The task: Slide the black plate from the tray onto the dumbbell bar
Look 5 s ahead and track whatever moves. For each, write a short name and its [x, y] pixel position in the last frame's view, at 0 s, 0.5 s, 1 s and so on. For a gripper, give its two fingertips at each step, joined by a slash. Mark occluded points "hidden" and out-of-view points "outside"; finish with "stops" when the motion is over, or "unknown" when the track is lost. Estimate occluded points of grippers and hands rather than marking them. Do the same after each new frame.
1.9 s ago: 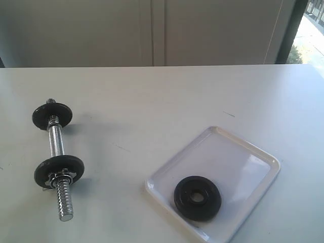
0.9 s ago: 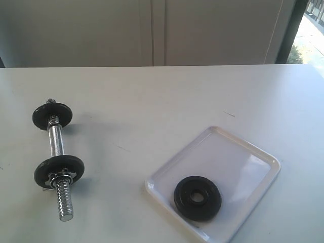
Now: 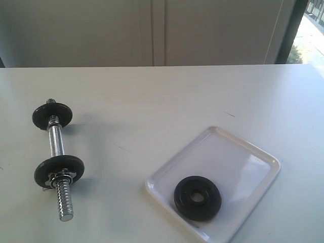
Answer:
robot's left gripper: outside outside outside outside outside outside [28, 121]/[40, 116] [36, 145]/[65, 128] [43, 147]/[71, 130] [46, 147]/[70, 133] [52, 142]/[66, 134]

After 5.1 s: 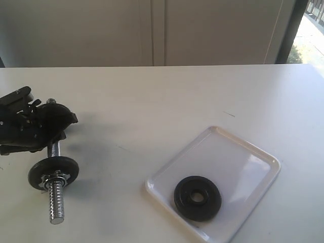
dumbbell bar with plates: [54, 149] [43, 159] [33, 160] [30, 166] [33, 169] [45, 174] [54, 178] stops
robot's left gripper: [52, 142]/[66, 134] [43, 147]/[59, 142] [30, 139]/[48, 136] [28, 143]/[47, 142] [47, 147]/[64, 152] [59, 152]/[74, 159] [67, 155]/[82, 163] stops
robot's right gripper: outside outside outside outside outside outside outside outside outside [252, 97]/[252, 97] [194, 178]/[194, 177]

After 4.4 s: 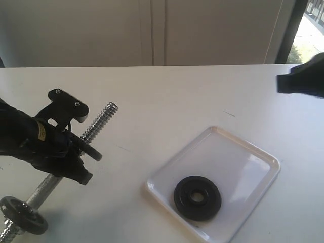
black weight plate: [197, 198] [197, 198] [197, 198] [197, 198] [202, 194] [206, 191] [207, 190] [207, 190] [207, 190] [210, 189] [193, 160]
robot's right gripper: [284, 79]/[284, 79] [196, 171]/[196, 171] [177, 201]/[206, 162] [176, 209]/[206, 171] [178, 221]/[207, 184] [190, 212]/[219, 175] [190, 212]/[221, 176] [190, 212]/[221, 176] [189, 216]/[222, 185] [192, 213]/[226, 188] [171, 166]/[204, 158]

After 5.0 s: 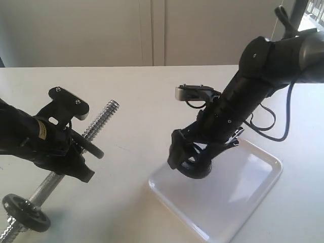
dumbbell bar with plates: [56, 176] [62, 178] [68, 179] stops
black weight plate: [193, 160] [174, 134] [155, 107] [145, 98] [140, 100] [136, 102] [140, 98] [142, 95] [144, 98] [142, 102] [137, 107]
robot's left gripper: [70, 152]/[85, 161] [82, 154]/[96, 163] [88, 156]/[101, 166] stops
robot's right gripper: [171, 166]/[204, 158] [145, 116]/[168, 116] [138, 97]/[160, 103] [131, 91]/[149, 103] [123, 95]/[141, 106] [122, 98]/[140, 110] [128, 87]/[144, 103] [130, 88]/[147, 107] [130, 90]/[148, 112] [127, 89]/[147, 110] [122, 99]/[143, 117]

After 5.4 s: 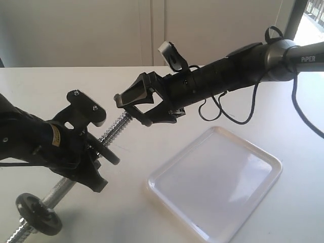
black weight plate: [133, 110] [130, 112] [125, 111] [119, 110] [113, 114] [107, 129] [104, 133] [101, 138] stops
robot's left gripper: [88, 155]/[101, 165] [84, 158]/[98, 169] [84, 159]/[98, 169] [82, 152]/[96, 161] stops
robot's right gripper: [115, 104]/[138, 120] [110, 107]/[134, 122] [109, 105]/[133, 123] [100, 100]/[123, 122] [93, 106]/[117, 127] [84, 120]/[112, 138] [80, 125]/[109, 142] [79, 128]/[111, 146] [100, 113]/[127, 133] [135, 82]/[157, 104] [174, 37]/[174, 37]

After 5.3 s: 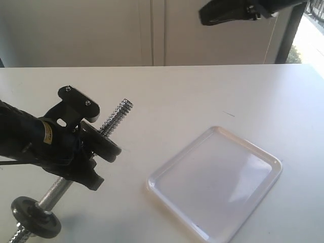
dumbbell bar with plates: [67, 177] [67, 177] [74, 184] [91, 171] [111, 153] [127, 137] [135, 132] [140, 133] [145, 131] [149, 130] [150, 130]
black weight plate: [101, 138] [101, 138] [110, 149] [126, 141] [143, 127] [157, 116] [165, 112] [170, 113] [175, 111] [179, 109] [180, 110]
robot's left gripper: [81, 153]/[96, 163] [81, 153]/[96, 163] [91, 164]/[104, 174] [99, 160]/[112, 169] [128, 133]/[140, 140] [140, 122]/[152, 128] [149, 118]/[160, 126] [153, 119]/[165, 126] [159, 116]/[171, 123] [162, 116]/[174, 124] [162, 116]/[174, 124]
robot's right gripper: [204, 20]/[204, 20] [267, 64]/[267, 64] [257, 74]/[257, 74] [268, 62]/[268, 62] [287, 46]/[287, 46] [287, 46]/[287, 46] [291, 47]/[291, 47] stops

